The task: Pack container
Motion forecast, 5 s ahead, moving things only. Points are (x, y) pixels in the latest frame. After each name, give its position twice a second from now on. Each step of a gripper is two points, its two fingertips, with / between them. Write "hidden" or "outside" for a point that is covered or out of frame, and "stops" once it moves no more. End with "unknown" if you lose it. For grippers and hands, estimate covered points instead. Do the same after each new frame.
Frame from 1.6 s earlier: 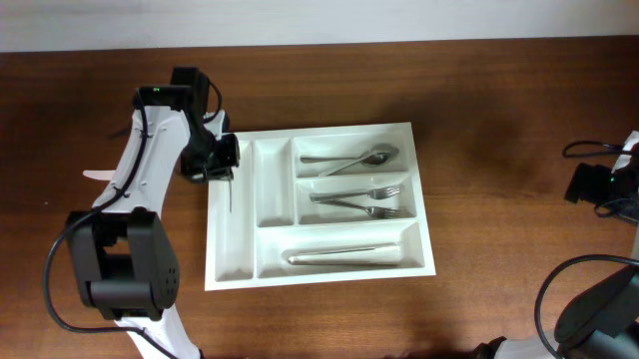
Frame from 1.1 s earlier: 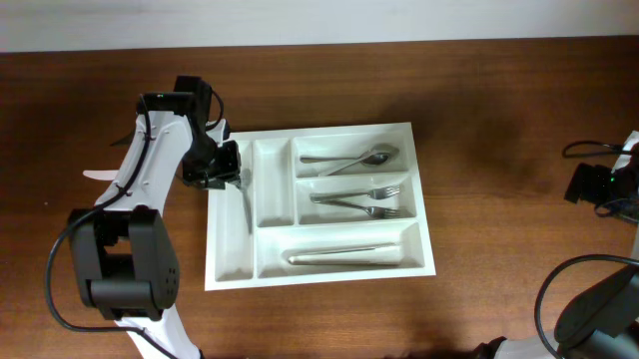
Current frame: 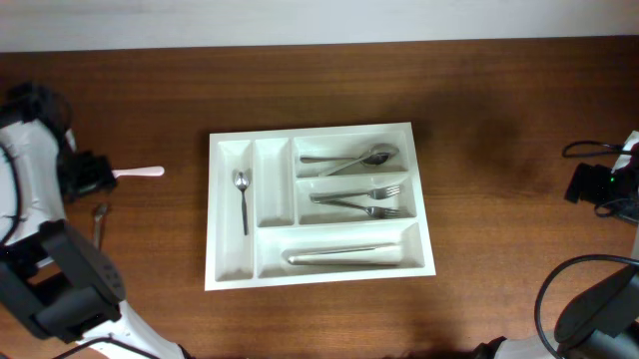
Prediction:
robot's left gripper: (54, 212)/(105, 193) (66, 230)/(115, 216) (70, 219)/(118, 211) (75, 232)/(122, 223) (75, 239)/(121, 228) (69, 225)/(115, 219) (74, 231)/(119, 225) (78, 232)/(122, 227) (95, 228)/(105, 227) (98, 227)/(100, 227) (100, 218)/(102, 218)

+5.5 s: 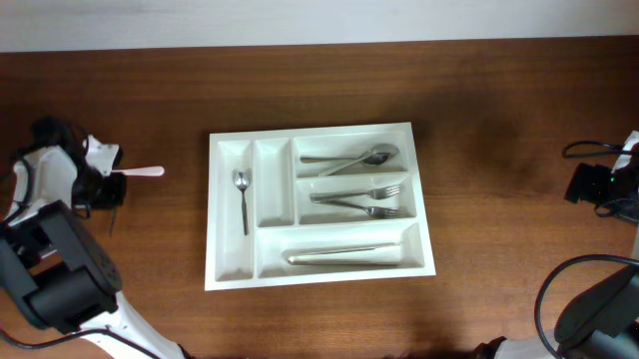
small metal teaspoon: (115, 204) (158, 195) (201, 185) (226, 192) (238, 207) stops
robot's left gripper: (115, 200)/(115, 200) (152, 148)/(152, 148) (216, 155)/(216, 155) (226, 185)/(228, 185) (215, 174)/(235, 172) (168, 150)/(206, 130) (134, 176)/(147, 131) (126, 196)/(126, 154) (118, 197)/(118, 156) (121, 199)/(123, 158) (123, 198)/(124, 158)

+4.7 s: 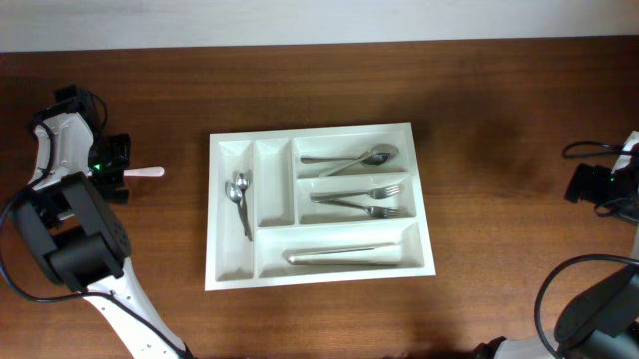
pink plastic knife: (124, 174) (124, 174) (124, 174) (126, 186) (125, 192) (122, 189) (163, 156) (215, 116) (276, 186) stops
robot's left gripper: (123, 199)/(124, 159) (124, 201)/(125, 161) (128, 205)/(129, 166) (129, 196)/(129, 179) (128, 190)/(128, 187) (125, 190)/(126, 186) (97, 121)/(100, 117) (214, 114)/(220, 112) (250, 145)/(250, 145) (215, 144)/(264, 136) (129, 110)/(188, 92)

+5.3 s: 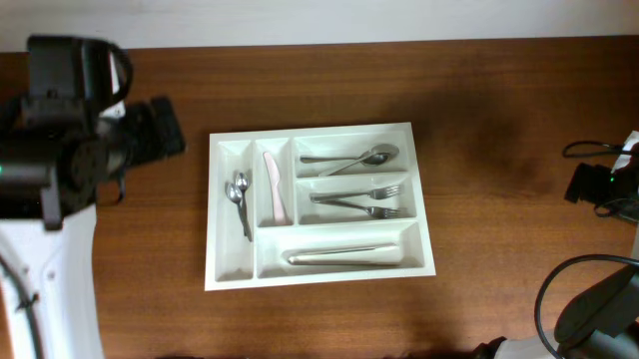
robot's left gripper: (100, 151)/(169, 130) (79, 254)/(153, 227) (82, 344)/(150, 316) (85, 337)/(155, 312) (118, 229)/(193, 237) (138, 222)/(207, 231) (133, 226)/(201, 228) (148, 223)/(209, 224) (158, 228)/(215, 229) stops

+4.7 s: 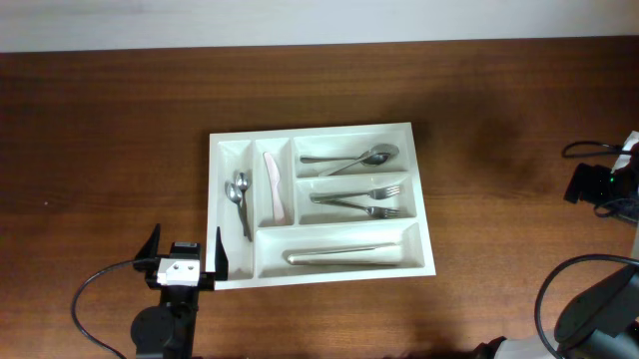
robot's right gripper: (575, 198)/(627, 218) (575, 198)/(627, 218) (581, 201)/(635, 218) (600, 86)/outside (555, 73)/(623, 72) (504, 168)/(582, 155) (474, 215)/(547, 198) (467, 220)/(536, 205) (477, 206)/(543, 203) (465, 211)/(523, 212) (462, 217)/(517, 218)

